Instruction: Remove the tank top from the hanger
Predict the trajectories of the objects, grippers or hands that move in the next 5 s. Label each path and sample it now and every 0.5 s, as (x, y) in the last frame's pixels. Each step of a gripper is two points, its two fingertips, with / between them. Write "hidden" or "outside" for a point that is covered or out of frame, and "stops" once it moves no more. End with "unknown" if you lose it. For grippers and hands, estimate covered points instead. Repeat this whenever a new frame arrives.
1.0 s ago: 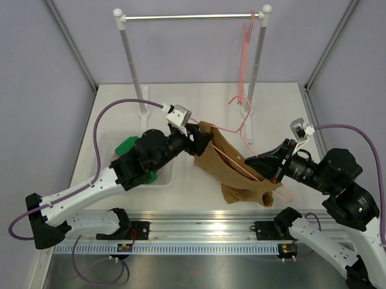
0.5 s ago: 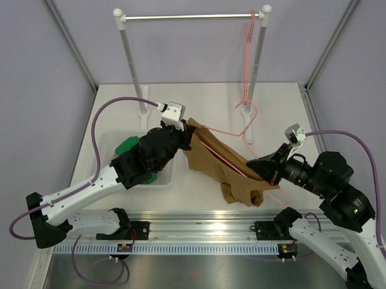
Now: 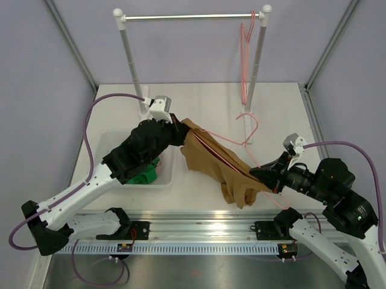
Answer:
brown tank top: (224, 167) (224, 168) (225, 169) (226, 173) (223, 178) (221, 181) stops
pink wire hanger: (242, 158) (243, 159) (245, 160) (241, 139) (239, 97) (245, 76) (243, 58) (239, 55) stops
robot's left gripper: (187, 125)/(187, 125) (189, 126)/(189, 126) (183, 129)/(183, 129) (194, 135)/(195, 135) (209, 156)/(210, 156) (196, 148)/(212, 155) (163, 142)/(183, 149) (159, 152)/(179, 159) (169, 151)/(188, 158) (209, 172)/(226, 185) (228, 189)/(232, 192)
robot's right gripper: (251, 171)/(252, 170) (253, 169)/(253, 169) (260, 173)/(261, 172) (255, 166)/(256, 165) (237, 120)/(238, 120) (245, 93)/(246, 93) (243, 65)/(244, 65) (237, 69)/(238, 68) (231, 63)/(254, 63) (266, 116)/(290, 114) (260, 147)/(280, 138)

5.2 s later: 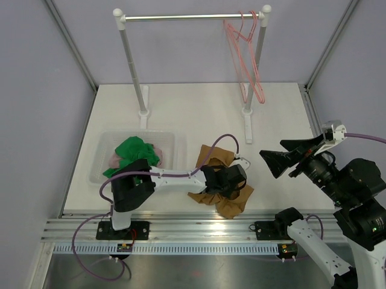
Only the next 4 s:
brown tank top: (221, 182) (209, 138) (162, 154) (145, 162) (144, 161) stops
robot's left gripper: (228, 189)/(228, 189) (199, 130)/(199, 130) (142, 140)/(142, 140) (148, 162)/(149, 163) (133, 136)/(156, 134) (93, 145)/(119, 140) (89, 155)/(114, 148) (92, 154)/(117, 147) unknown
robot's right gripper: (262, 150)/(281, 140) (262, 150)/(281, 140) (261, 148)/(280, 139) (252, 148)/(269, 138) (257, 143)/(278, 137) (279, 151)/(304, 149) (286, 154)/(312, 156) (284, 151)/(310, 152) unknown

